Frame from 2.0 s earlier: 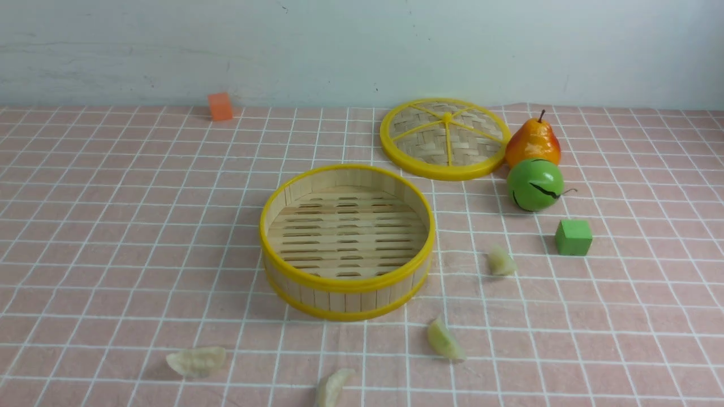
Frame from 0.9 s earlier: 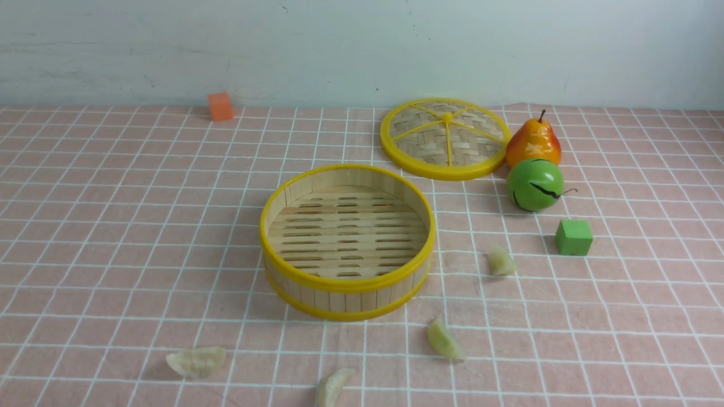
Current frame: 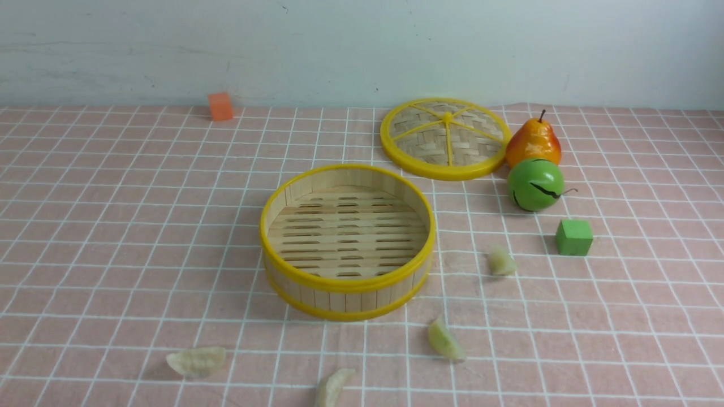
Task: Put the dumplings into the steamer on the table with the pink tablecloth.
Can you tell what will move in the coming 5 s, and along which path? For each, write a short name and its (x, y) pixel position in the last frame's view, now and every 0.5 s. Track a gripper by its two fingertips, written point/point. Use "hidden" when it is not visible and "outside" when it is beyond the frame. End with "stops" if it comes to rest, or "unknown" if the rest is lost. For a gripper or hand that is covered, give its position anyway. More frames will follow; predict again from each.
white dumpling: (198, 362) (198, 362) (198, 362) (198, 362) hidden hidden hidden (324, 191) (360, 203) (366, 228) (370, 225)
robot's left gripper: outside outside/(45, 405) (27, 385)/(35, 371) (78, 355)/(78, 355) (145, 367)/(153, 375) (201, 340)/(211, 382) (196, 359)/(205, 380) (250, 222)/(271, 231) (359, 201)/(379, 206) (359, 229)/(388, 236) (319, 135)/(369, 142)
robot's right gripper: outside outside outside (675, 349)/(675, 349) outside outside outside outside outside outside outside

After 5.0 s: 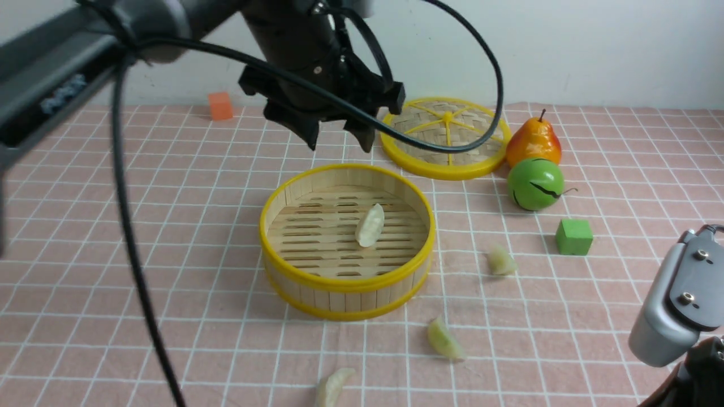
white dumpling: (333, 388) (333, 388) (333, 388) (325, 390) (324, 216) (316, 228) stops
green dumpling: (445, 340) (445, 340) (445, 340) (445, 340) (445, 340) (445, 340) (445, 340) (445, 340) hidden (446, 350) (417, 299)
robot's left gripper: (319, 135)/(369, 142) (227, 353)/(282, 365) (310, 356)/(357, 377) (319, 387)/(336, 395) (321, 211)/(338, 216) (307, 231)/(323, 235) (286, 183)/(326, 191) outside/(194, 0) (123, 139)/(123, 139) outside outside
robot's right gripper: outside outside outside outside outside outside (590, 338)/(600, 326) (494, 310)/(496, 308) (439, 356)/(452, 340) (409, 360)/(443, 331) (421, 313)/(436, 301)

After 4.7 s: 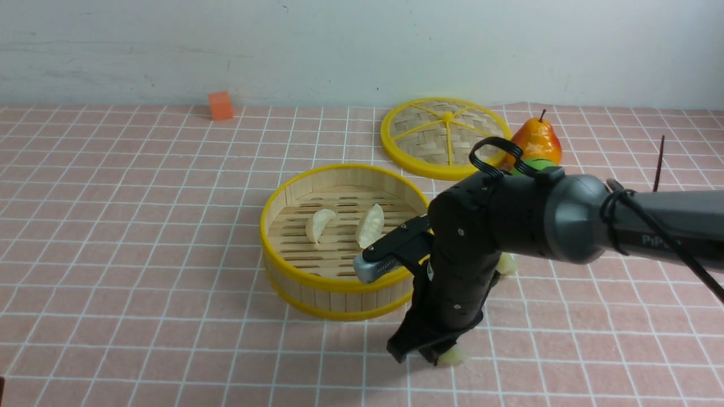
green dumpling: (446, 350) (392, 255) (363, 241) (350, 261) stops
pale green dumpling: (501, 262) (501, 262) (501, 262) (501, 262) (501, 262) (504, 262) (512, 264) (426, 226) (396, 239) (395, 251) (394, 250)
robot's left gripper: outside outside outside outside outside outside outside outside outside outside (67, 395)/(72, 397)
robot's right gripper: (422, 353)/(437, 340) (374, 229)/(391, 219) (334, 255)/(349, 246) (329, 260)/(359, 241) (448, 215)/(481, 193) (498, 255)/(532, 247) (496, 270)/(515, 265) (397, 198)/(416, 189) (385, 249)/(403, 239) (400, 229)/(430, 211) (517, 156)/(517, 156)

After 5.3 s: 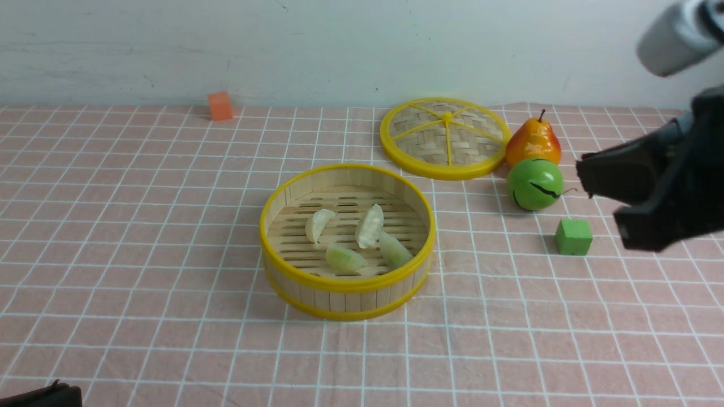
robot's left gripper: (67, 399)/(72, 401) (66, 399)/(73, 402) (66, 399)/(74, 403) (65, 399)/(74, 403) (65, 399)/(75, 403) (64, 399)/(76, 404) (64, 400)/(76, 404) (16, 376)/(16, 376) outside stops
robot's right gripper: (583, 173)/(583, 173) (613, 246)/(614, 246) (646, 271)/(646, 271) outside outside outside outside stops

